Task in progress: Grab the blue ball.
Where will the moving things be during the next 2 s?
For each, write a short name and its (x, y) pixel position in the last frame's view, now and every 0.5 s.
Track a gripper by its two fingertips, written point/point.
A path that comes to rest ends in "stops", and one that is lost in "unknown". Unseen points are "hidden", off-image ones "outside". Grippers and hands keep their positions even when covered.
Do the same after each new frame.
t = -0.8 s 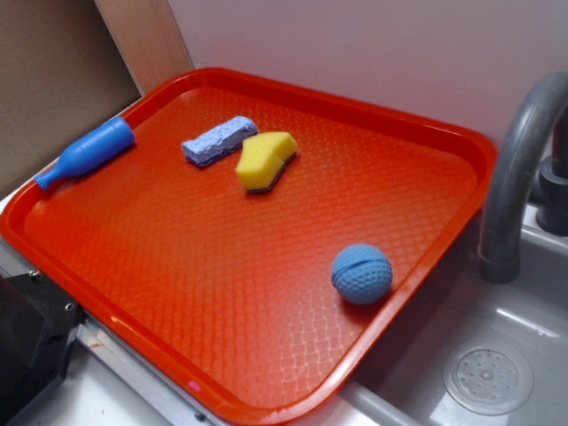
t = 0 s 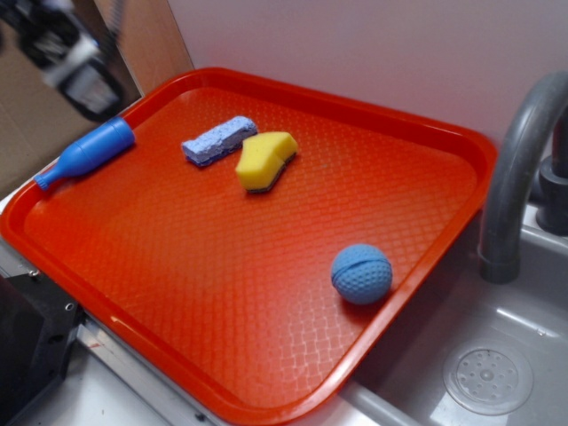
robot's right gripper: (100, 53)/(119, 89) (149, 60)/(163, 106) (281, 143)/(294, 197) (351, 223)/(361, 283) (387, 273)/(394, 326)

